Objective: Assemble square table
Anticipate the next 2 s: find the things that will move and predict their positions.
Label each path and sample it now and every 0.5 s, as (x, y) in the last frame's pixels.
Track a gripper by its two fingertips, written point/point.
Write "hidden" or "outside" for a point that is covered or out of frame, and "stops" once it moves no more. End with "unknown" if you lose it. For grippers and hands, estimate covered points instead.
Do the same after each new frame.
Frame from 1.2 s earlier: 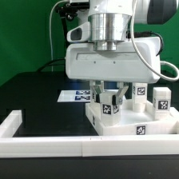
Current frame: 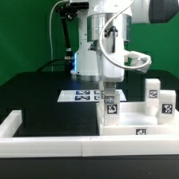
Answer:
white tagged table leg: (112, 109) (107, 109) (103, 109) (101, 109) (101, 109)
white square tabletop: (139, 119) (135, 120) (131, 120) (129, 121) (129, 121)
white tagged table leg: (167, 107) (163, 109) (158, 111) (157, 111) (157, 111)
white tagged table leg: (106, 97) (107, 97) (109, 97) stops
gripper: (108, 102)/(109, 104) (111, 103)/(106, 104) (104, 102)/(95, 103) (106, 101)/(93, 103) (100, 101)/(97, 103)

